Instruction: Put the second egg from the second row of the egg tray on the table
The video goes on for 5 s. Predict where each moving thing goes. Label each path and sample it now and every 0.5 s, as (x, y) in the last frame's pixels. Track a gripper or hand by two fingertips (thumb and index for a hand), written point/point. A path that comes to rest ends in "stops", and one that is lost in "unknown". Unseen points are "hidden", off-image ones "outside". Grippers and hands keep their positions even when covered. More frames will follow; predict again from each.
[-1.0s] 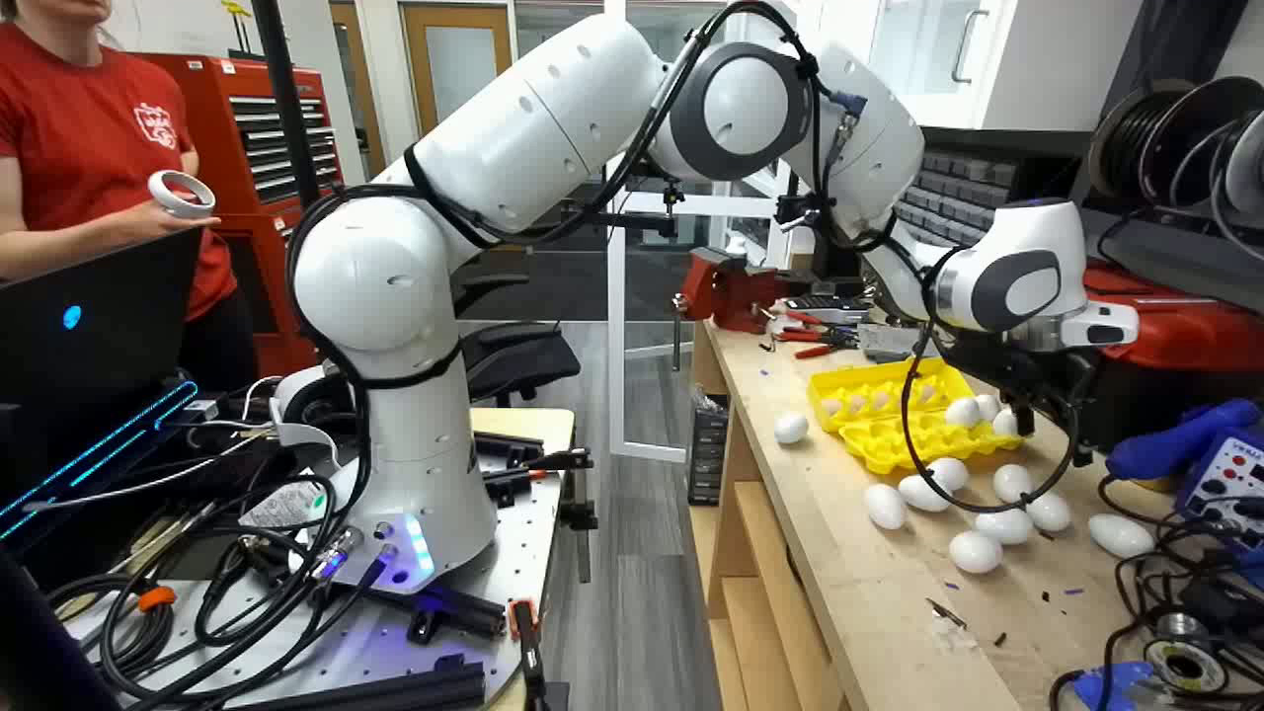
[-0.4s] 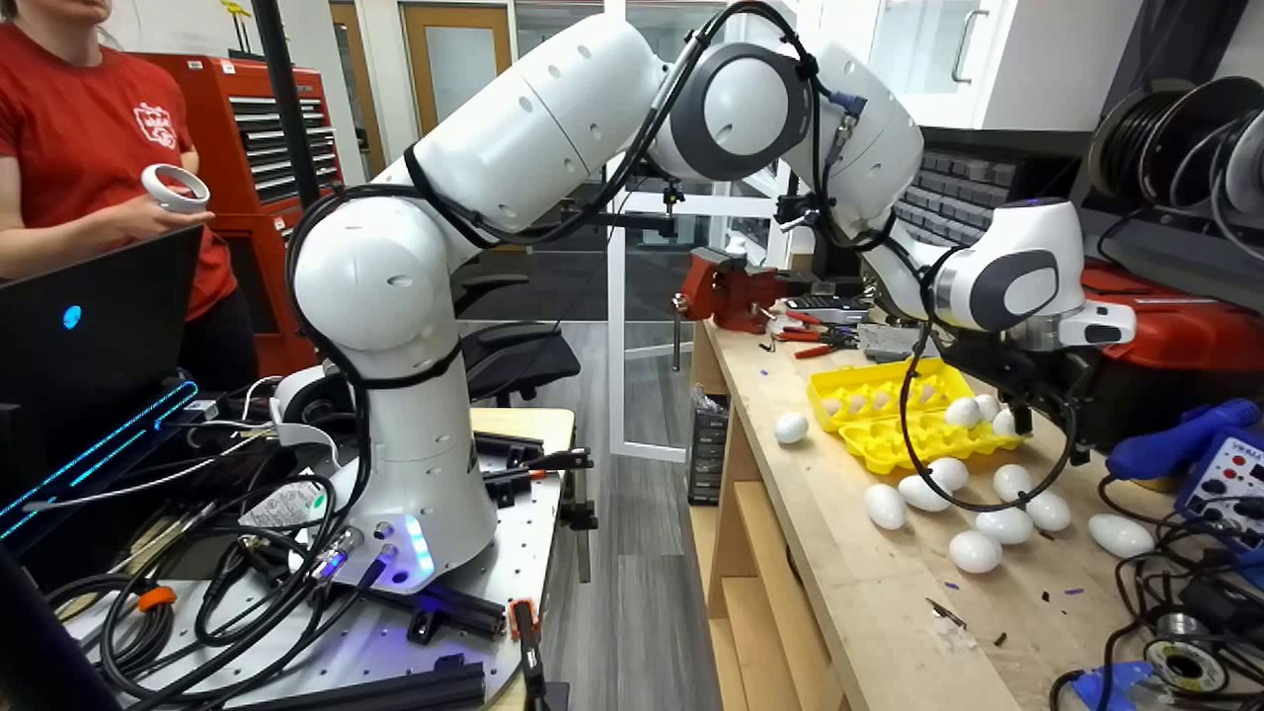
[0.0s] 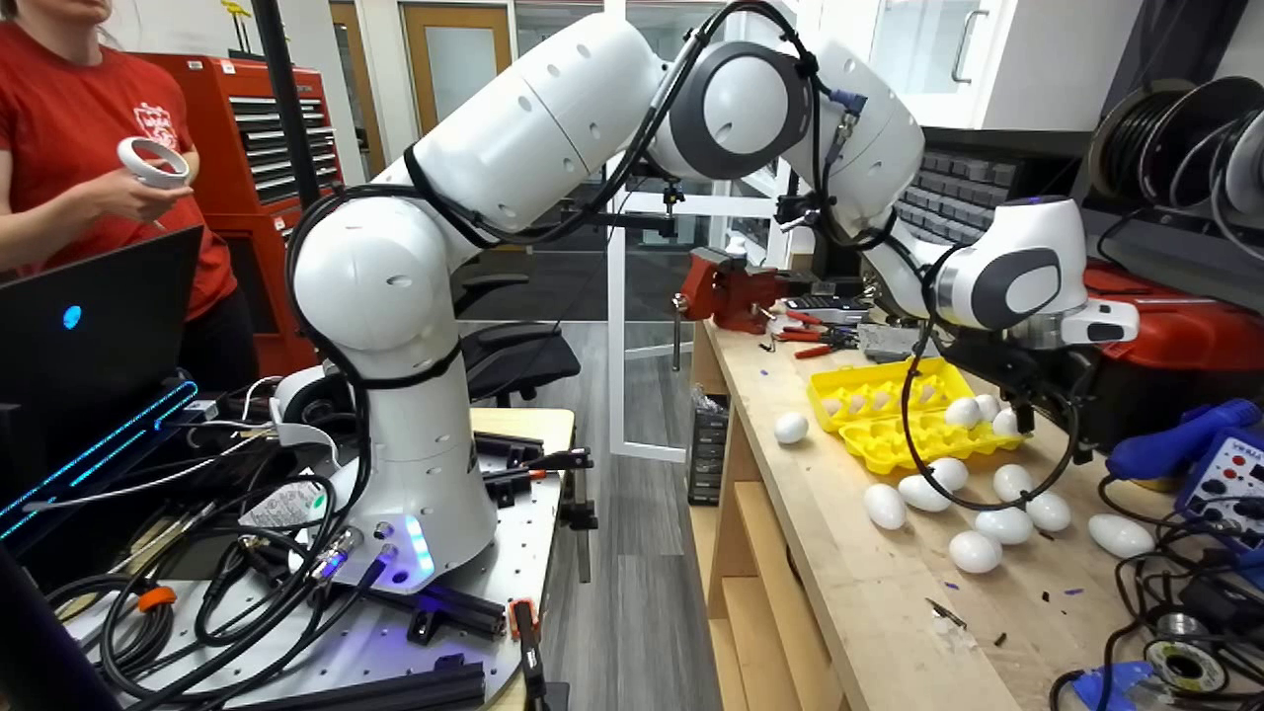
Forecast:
human hand: (166, 172)/(192, 192) (145, 154)/(171, 176) (134, 154)/(160, 176) (138, 147)/(165, 168) (153, 145)/(180, 165) (187, 161)/(213, 182) (201, 174)/(229, 192) (214, 183)/(244, 200) (226, 191)/(255, 205) (230, 195)/(258, 211) (233, 201)/(260, 215)
gripper: (1081, 459)/(1029, 431) (1101, 447)/(1046, 420) (1099, 435)/(1042, 409) (1063, 433)/(1010, 406) (1034, 409)/(984, 383) (1003, 395)/(958, 369) (989, 396)/(945, 371) (984, 406)/(942, 380) (982, 411)/(941, 384) stops

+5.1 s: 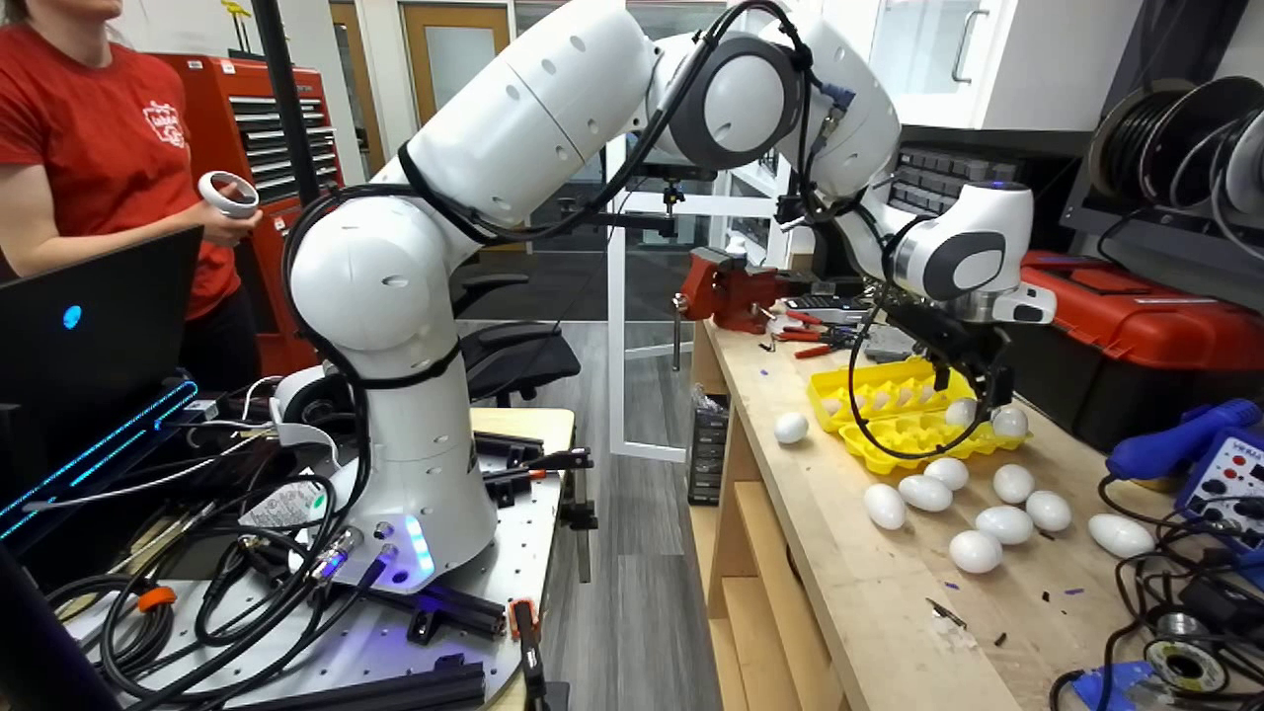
white egg: (964, 413) (964, 413) (968, 411) (996, 394) (1020, 399) (1048, 428) (1077, 466) (1091, 509) (1083, 542) (1057, 552) (1053, 554)
human hand: (233, 201)/(261, 215) (229, 203)/(255, 219) (199, 168)/(227, 184) (173, 151)/(201, 169) (136, 142)/(164, 162) (106, 152)/(132, 173) (79, 168)/(101, 191) (51, 180)/(74, 203) (50, 196)/(75, 218) (64, 203)/(90, 224) (67, 196)/(96, 218)
gripper: (981, 419)/(942, 391) (977, 420)/(951, 400) (983, 417)/(964, 401) (1014, 399)/(991, 383) (1045, 402)/(1020, 386) (1072, 422)/(1042, 407) (1111, 465)/(1074, 449) (1119, 516)/(1079, 499) (1119, 554)/(1078, 536) (1082, 566)/(1045, 546) (1067, 554)/(1031, 535)

